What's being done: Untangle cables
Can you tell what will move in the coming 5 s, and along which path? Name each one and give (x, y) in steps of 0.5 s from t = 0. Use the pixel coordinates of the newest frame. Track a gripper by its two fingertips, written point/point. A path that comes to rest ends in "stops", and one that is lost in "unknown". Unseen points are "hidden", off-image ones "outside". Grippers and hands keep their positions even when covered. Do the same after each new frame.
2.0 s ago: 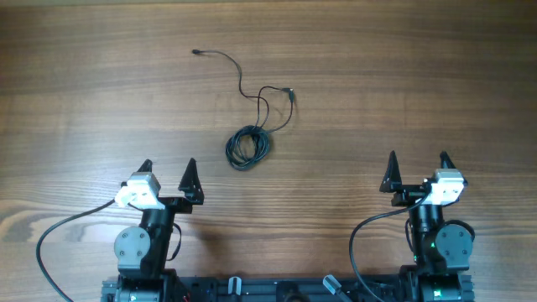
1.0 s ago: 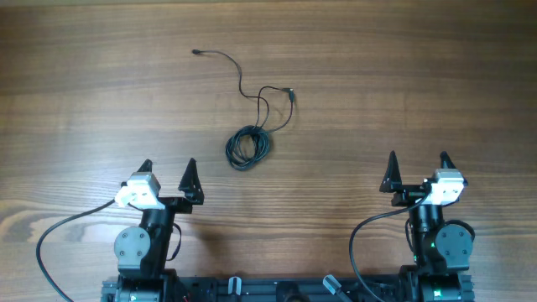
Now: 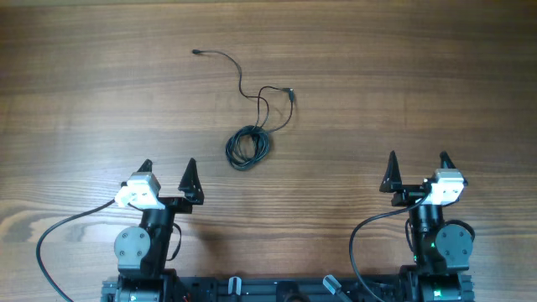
robot's left gripper: (150, 161)/(191, 160) (150, 161)/(191, 160) (150, 161)/(191, 160) (150, 161)/(191, 160) (150, 161)/(191, 160) (150, 161)/(191, 160) (143, 162)/(185, 160) (111, 169)/(163, 162) (146, 133)/(186, 122) (183, 128)/(186, 127) (185, 136)/(198, 129)

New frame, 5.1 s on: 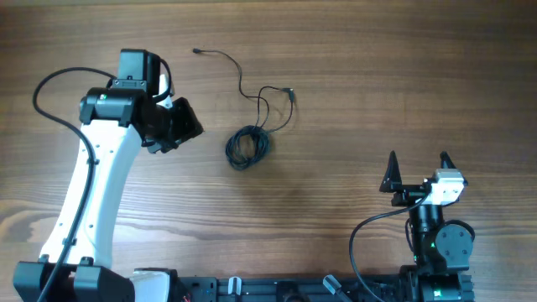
robot's left gripper: (186, 136)/(202, 128) (197, 137)/(222, 124) (199, 129)/(224, 116) (200, 123)/(224, 111) (208, 119)/(223, 112) (208, 120)/(224, 111) (200, 106)/(220, 96) (207, 97)/(212, 95) (202, 153)/(231, 143) (211, 147)/(243, 140) (197, 113)/(231, 102)

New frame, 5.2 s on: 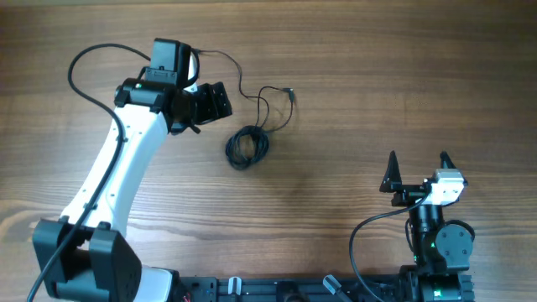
robot's left gripper: (194, 117)/(229, 105) (194, 126)/(232, 112) (194, 126)/(232, 112) (195, 126)/(232, 112) (195, 126)/(232, 112) (195, 126)/(232, 112) (195, 126)/(232, 112) (195, 126)/(232, 112) (195, 126)/(232, 112) (195, 122)/(232, 108) (206, 147)/(225, 140)

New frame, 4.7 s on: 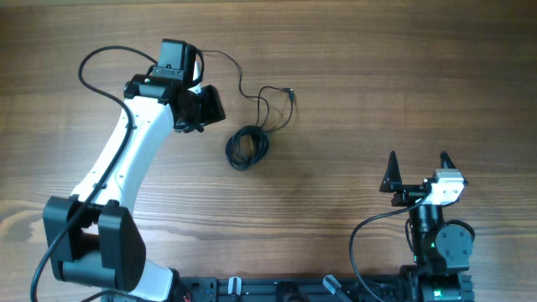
robot's left gripper: (204, 118)/(223, 111) (207, 154)/(225, 147) (207, 156)/(227, 148) (207, 157)/(226, 149) (210, 166)/(222, 161) (217, 161)/(217, 161) (213, 147)/(215, 146) (210, 160)/(221, 155) (214, 160)/(214, 160) (207, 154)/(222, 147) (215, 147)/(215, 147)

